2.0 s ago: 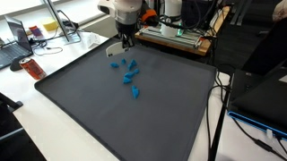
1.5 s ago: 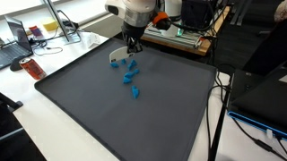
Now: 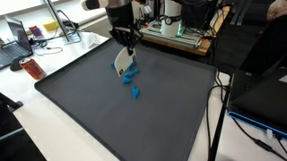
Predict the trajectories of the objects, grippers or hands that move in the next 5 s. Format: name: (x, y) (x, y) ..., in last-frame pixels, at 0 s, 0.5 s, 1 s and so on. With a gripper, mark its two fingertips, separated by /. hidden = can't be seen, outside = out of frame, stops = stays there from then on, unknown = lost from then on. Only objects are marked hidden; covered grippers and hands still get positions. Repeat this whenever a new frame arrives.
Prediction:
white dough scraper: (125, 60) (122, 57) (118, 57) (119, 60) (123, 63) (129, 68) (123, 66) (119, 64) (115, 61) (112, 58) (113, 56)
gripper: (129, 54)/(130, 54) (126, 50)/(127, 50) (122, 51)/(122, 50) (122, 54)/(123, 54) (127, 58)/(127, 57) (134, 63)/(134, 63) (128, 63)/(128, 63) (120, 60)/(121, 60) (115, 57)/(116, 57) (117, 55)/(117, 55) (118, 53)/(118, 53)

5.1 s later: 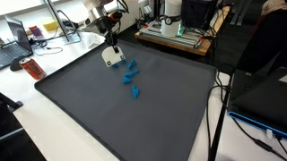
white dough scraper: (113, 55) (114, 53) (115, 49) (116, 48) (119, 47) (121, 45) (123, 43) (124, 44) (131, 46) (138, 48) (141, 53)
gripper: (117, 53)/(118, 52) (119, 50)/(119, 50) (119, 46)/(119, 46) (120, 47)/(120, 47) (122, 47)/(122, 47) (126, 45)/(127, 45) (126, 43)/(126, 42) (129, 45)/(129, 45) (136, 46)/(137, 46) (144, 47)/(144, 47) (145, 52)/(146, 52)

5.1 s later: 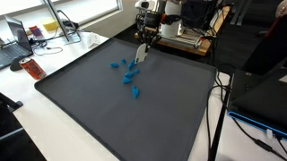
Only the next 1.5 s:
white dough scraper: (142, 54) (142, 54) (144, 57) (147, 60)
gripper: (145, 52)/(146, 52) (145, 52)/(146, 52) (146, 57)/(147, 57) (148, 59)/(148, 59)

